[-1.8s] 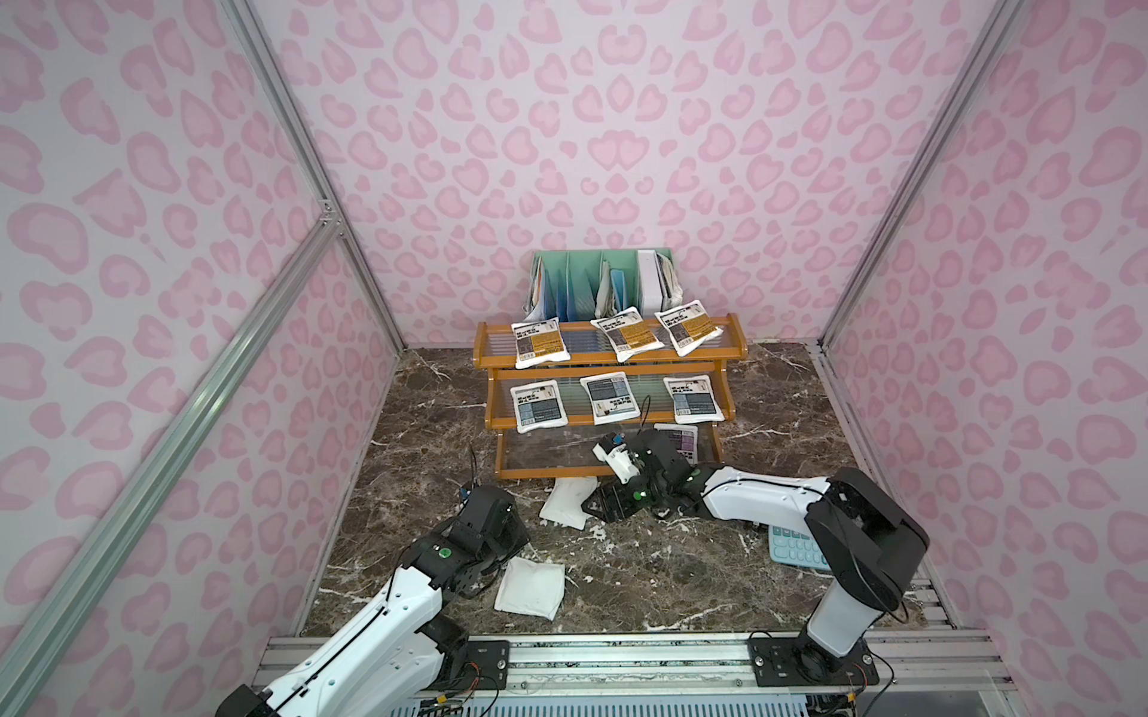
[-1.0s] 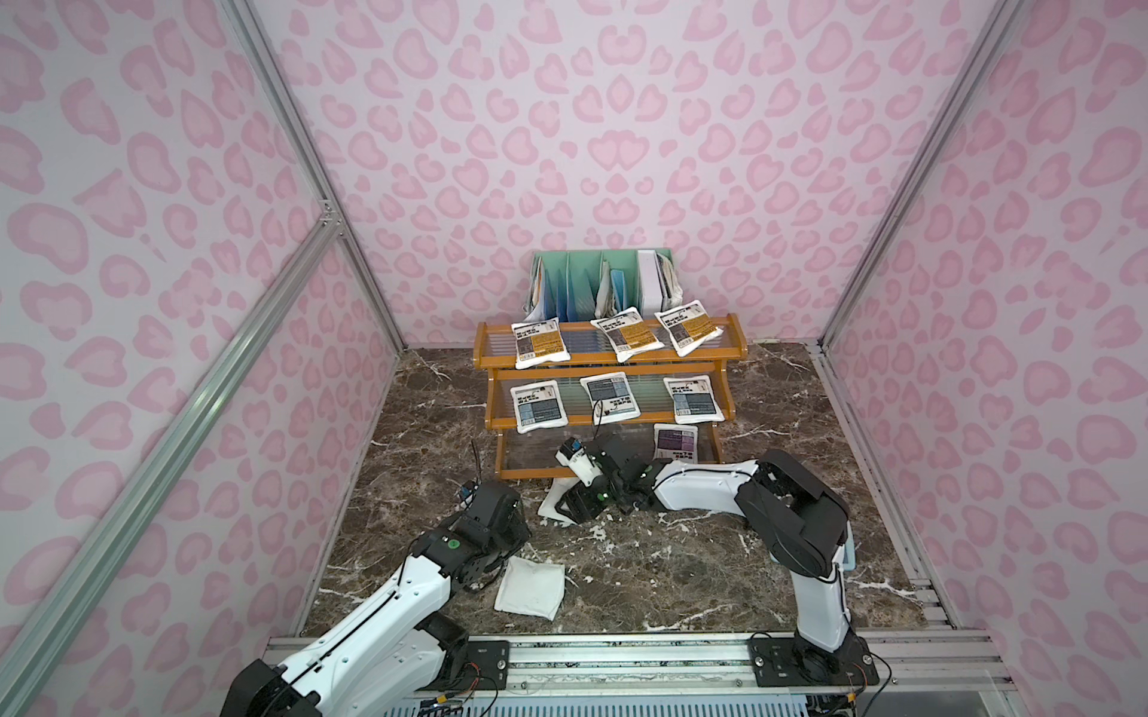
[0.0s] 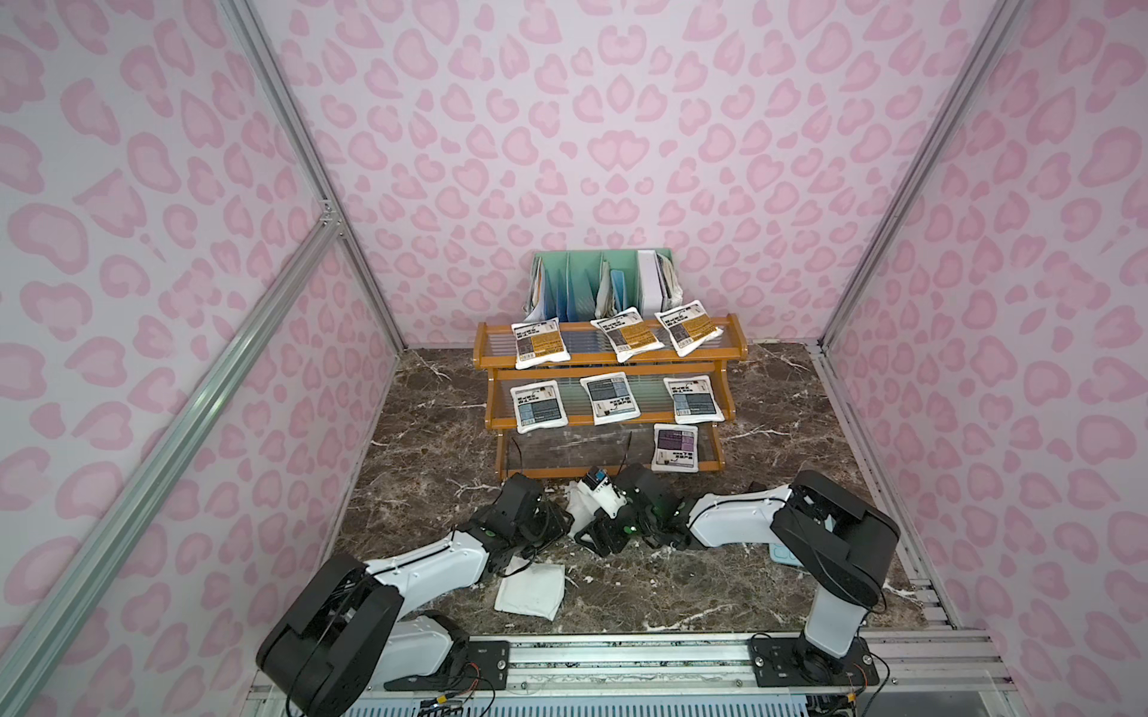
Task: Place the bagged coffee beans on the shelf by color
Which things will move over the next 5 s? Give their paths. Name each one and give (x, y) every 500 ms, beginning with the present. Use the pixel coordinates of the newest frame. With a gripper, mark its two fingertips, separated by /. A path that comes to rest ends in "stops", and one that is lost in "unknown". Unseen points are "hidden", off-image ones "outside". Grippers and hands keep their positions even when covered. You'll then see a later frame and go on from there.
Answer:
white coffee bag with purple label: (581, 518) (582, 501) (582, 485) (583, 468) (591, 468) (619, 473) (623, 484) (610, 483) (598, 498) (590, 500) (583, 505)
robot's left gripper: (559, 532)/(573, 521) (577, 521)/(580, 520) (561, 505)/(563, 503) (571, 475)/(573, 474) (571, 477)/(573, 475) (542, 486)/(557, 465) (565, 486)/(581, 460) (579, 482)/(588, 466) (580, 485)/(580, 484) (567, 484)/(568, 484) (564, 494)/(564, 494)
robot's right gripper: (578, 542)/(597, 521) (590, 547)/(610, 525) (609, 506)/(625, 494) (593, 495)/(600, 485) (597, 479)/(597, 478) (635, 495)/(636, 493) (644, 497)/(644, 496) (622, 483)/(622, 483) (631, 491)/(639, 478) (712, 392)/(757, 382) (679, 473)/(689, 482)

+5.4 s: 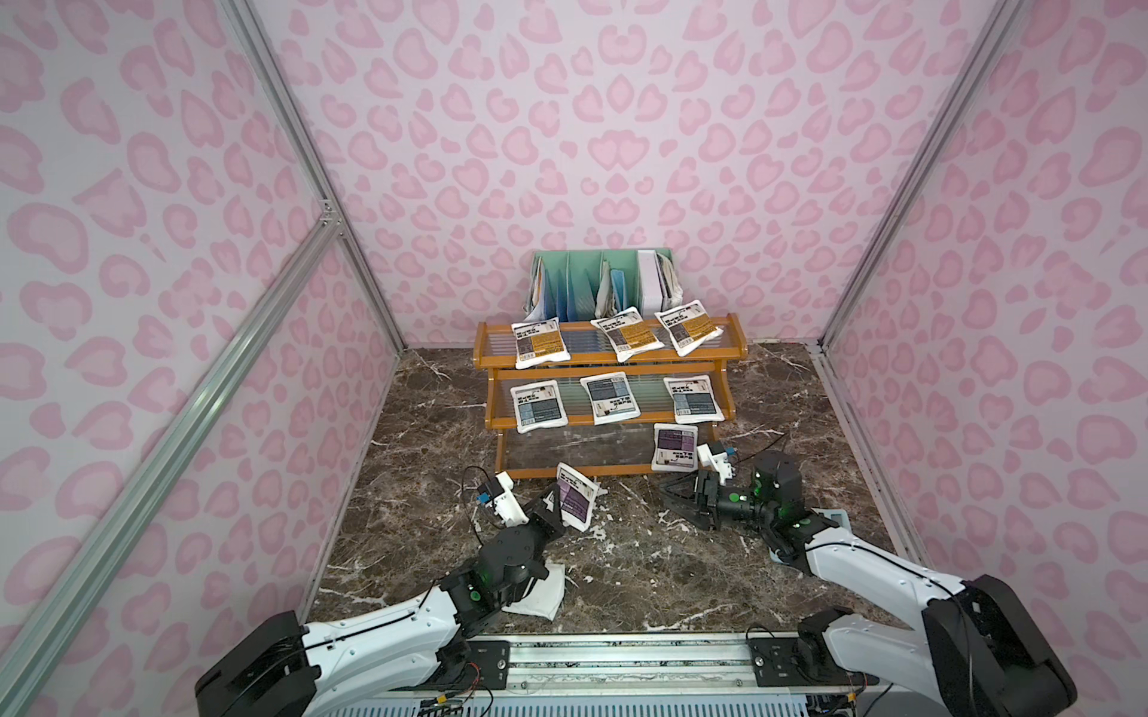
white coffee bag with purple label: (576, 497) (604, 486) (622, 477) (623, 473) (623, 473) (617, 471) (611, 471) (600, 472) (599, 465) (622, 451) (625, 450)
robot's left gripper: (558, 486)/(558, 486) (596, 475)/(597, 475) (609, 468)/(610, 468) (599, 477)/(610, 471) (591, 486)/(603, 479) (571, 500)/(586, 493) (593, 498)/(601, 494) (583, 492)/(584, 492) (591, 481)/(592, 481) (626, 460)/(626, 460) (614, 466)/(622, 459)
robot's right gripper: (659, 487)/(664, 501) (634, 478)/(640, 492) (631, 482)/(635, 490) (634, 477)/(634, 478) (634, 477)/(634, 478) (629, 475)/(629, 476) (623, 474)/(624, 474) (621, 469)/(626, 474) (661, 467)/(669, 469) (680, 471)/(688, 473) (689, 472)/(697, 474)

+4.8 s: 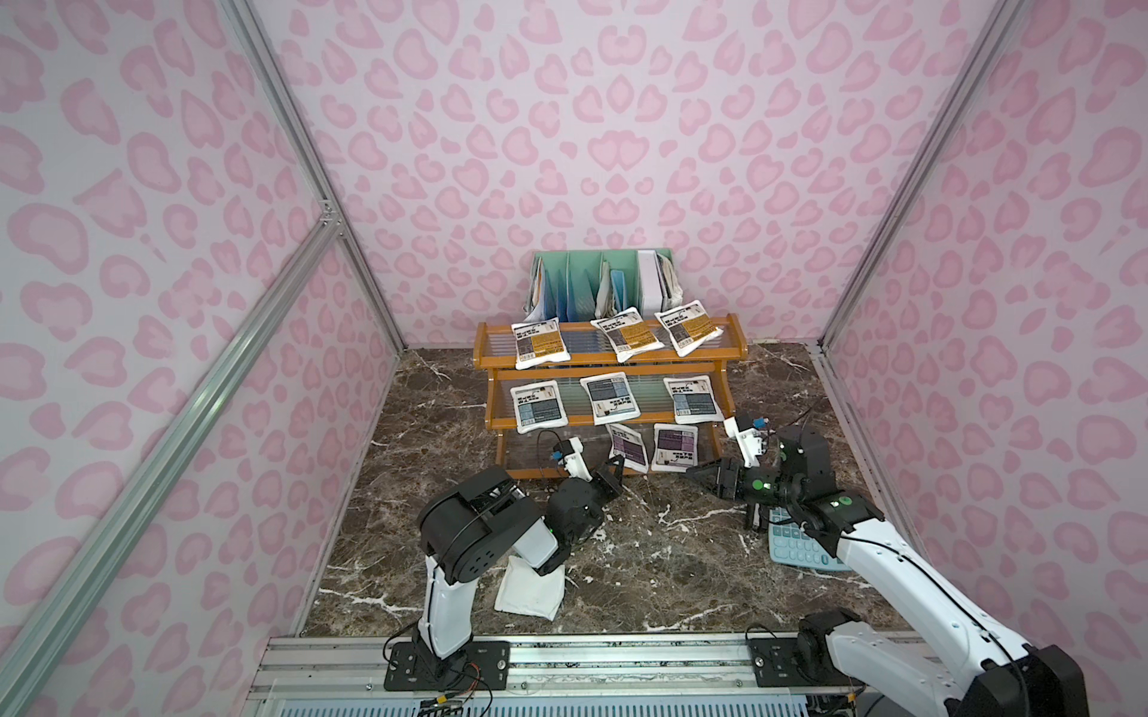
white coffee bag with purple label: (531, 588) (531, 588) (531, 588) (531, 588) (532, 585) (542, 569) (563, 543) (590, 522) (590, 522) (585, 520) (546, 515)
robot's left gripper: (622, 458)/(623, 457) (599, 474)/(608, 465) (574, 458)/(587, 447) (481, 534)/(500, 523) (496, 589)/(510, 580) (504, 589)/(516, 580) (506, 556)/(537, 528) (540, 532)/(562, 506) (562, 521)/(580, 497) (564, 510)/(565, 508) (522, 502)/(524, 500)
robot's right gripper: (686, 472)/(695, 475) (690, 476)/(699, 479) (641, 523)/(652, 516) (589, 562)/(599, 549) (568, 581)/(576, 570) (557, 582)/(560, 579) (599, 539)/(600, 538) (636, 530)/(636, 528) (613, 529)/(613, 528) (610, 528)/(611, 523) (639, 510)/(654, 492)

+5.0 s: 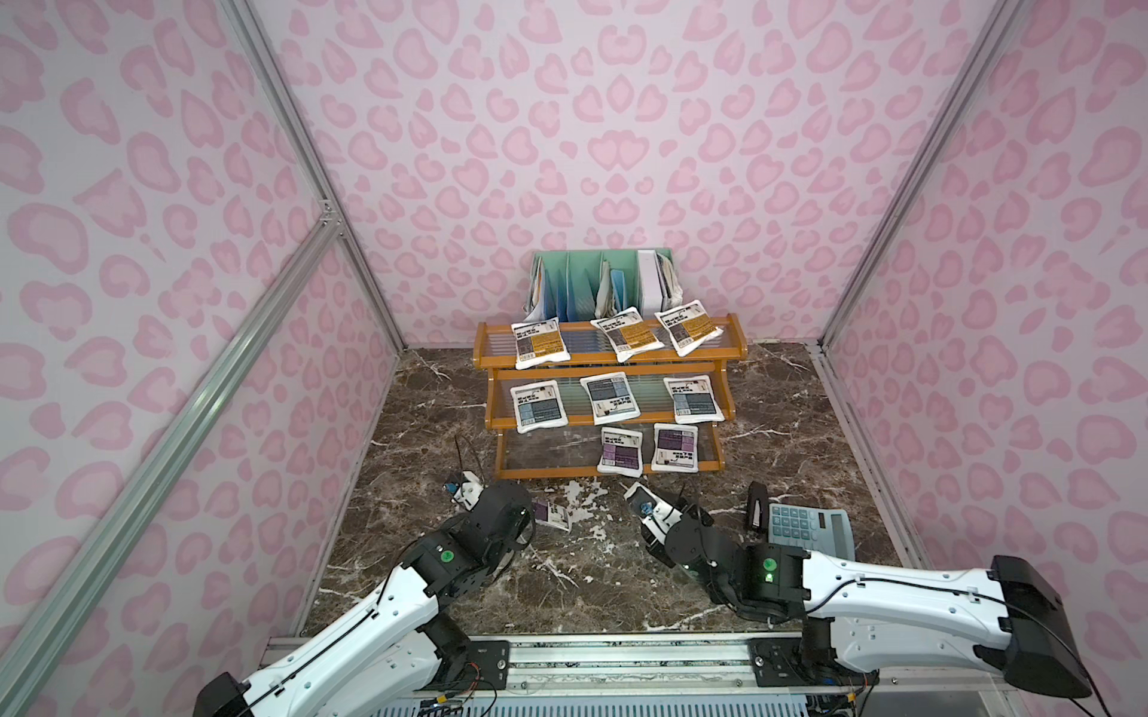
white coffee bag with purple label: (543, 514) (541, 488) (567, 464) (569, 459) (569, 459) (568, 460) (565, 462) (565, 462) (563, 462) (556, 453) (555, 451)
robot's left gripper: (521, 499)/(522, 498) (520, 479)/(521, 477) (549, 460)/(550, 459) (549, 455)/(551, 451) (534, 468)/(550, 441) (529, 460)/(556, 431) (431, 528)/(472, 494) (425, 525)/(469, 492) (428, 528)/(472, 496) stops
robot's right gripper: (641, 508)/(657, 491) (649, 510)/(663, 494) (660, 514)/(673, 499) (662, 512)/(674, 499) (657, 520)/(669, 506) (624, 509)/(626, 507) (590, 496)/(591, 495) (589, 489)/(590, 489) (588, 477)/(589, 476) (577, 463)/(578, 462) (581, 462)/(581, 462)

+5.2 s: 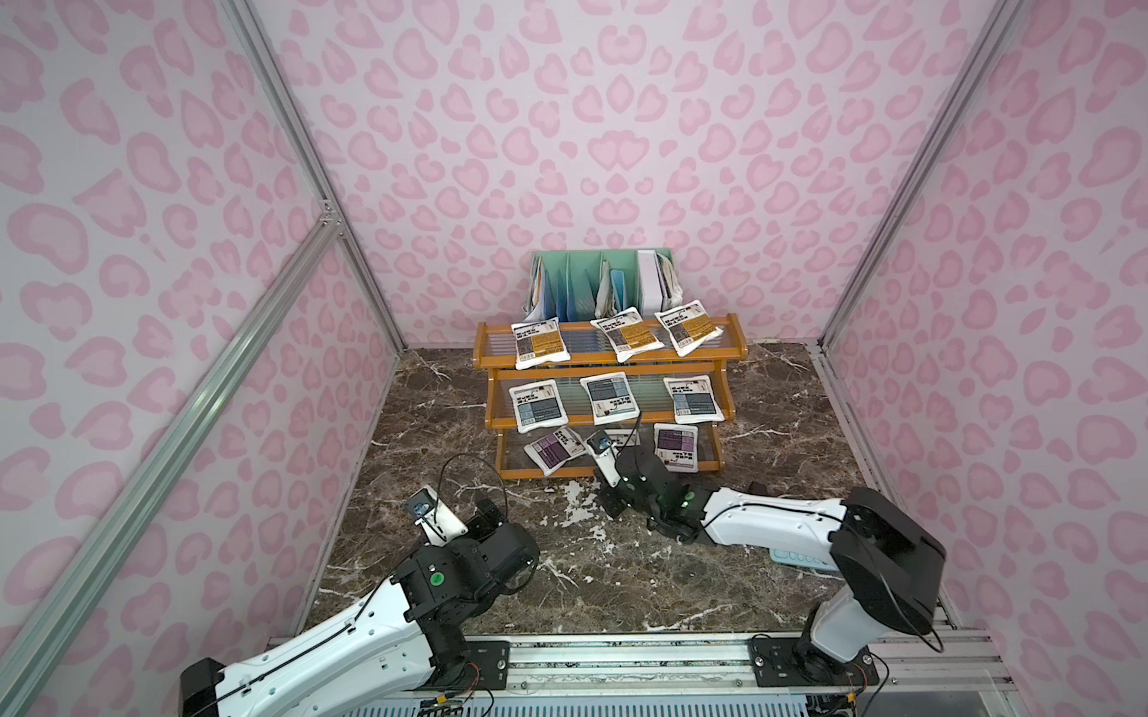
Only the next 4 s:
robot's left gripper: (434, 525)/(479, 493) (414, 516)/(464, 487) (379, 504)/(422, 473) (414, 473)/(457, 453) (427, 459)/(471, 443) (449, 440)/(491, 434) (444, 440)/(485, 437) (435, 453)/(478, 445) (433, 446)/(476, 437)
robot's right gripper: (597, 471)/(597, 471) (737, 468)/(738, 468) (809, 455)/(823, 463) (809, 444)/(831, 453) (779, 437)/(826, 448) stops

